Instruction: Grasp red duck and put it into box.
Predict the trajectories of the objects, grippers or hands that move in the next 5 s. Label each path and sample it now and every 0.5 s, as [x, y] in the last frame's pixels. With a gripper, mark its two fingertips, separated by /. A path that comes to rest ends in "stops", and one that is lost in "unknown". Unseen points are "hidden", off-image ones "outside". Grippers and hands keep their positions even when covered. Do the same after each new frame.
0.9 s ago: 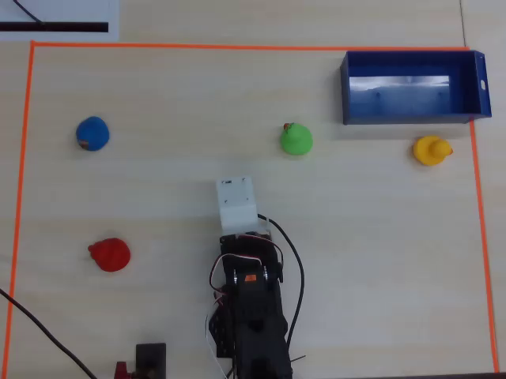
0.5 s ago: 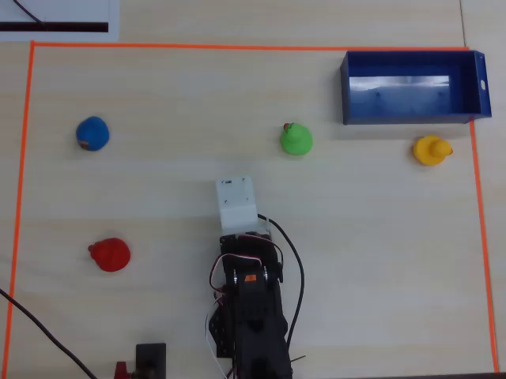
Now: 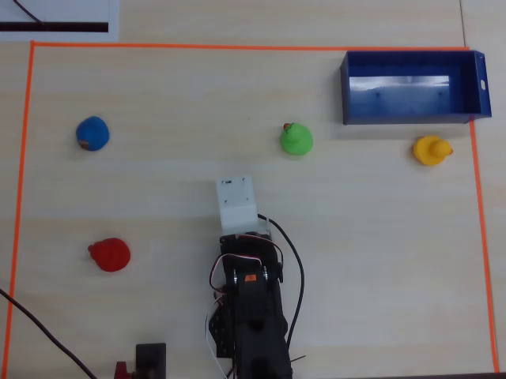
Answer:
red duck: [110, 254] [110, 254] [110, 254] [110, 254] [110, 254] hidden hidden hidden hidden [110, 254] [117, 243]
gripper: [245, 236]/[239, 236] [245, 236]/[239, 236] [244, 236]/[240, 236] [247, 233]/[242, 234] [209, 231]/[183, 237] [153, 248]/[123, 258] [132, 258]/[101, 267] [126, 255]/[95, 265] [119, 248]/[87, 257] [125, 249]/[114, 253] [129, 240]/[122, 242]

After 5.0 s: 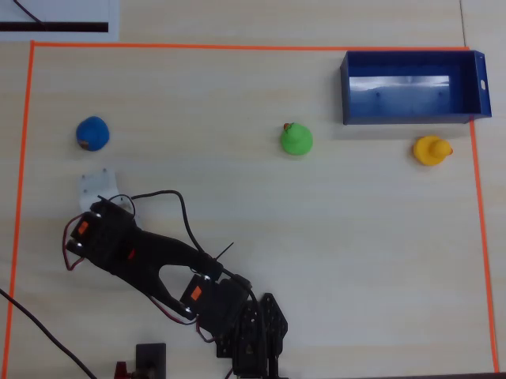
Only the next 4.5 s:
red duck: [117, 243] hidden hidden hidden hidden [395, 77] stops
gripper: [129, 240]/[122, 242] [205, 97]/[197, 97] [384, 57]/[378, 53] [389, 68]/[384, 64] [398, 84]/[383, 74] [401, 65]/[400, 64] [261, 159]/[261, 159] [246, 233]/[246, 233] [249, 236]/[246, 236] [249, 236]/[244, 236]

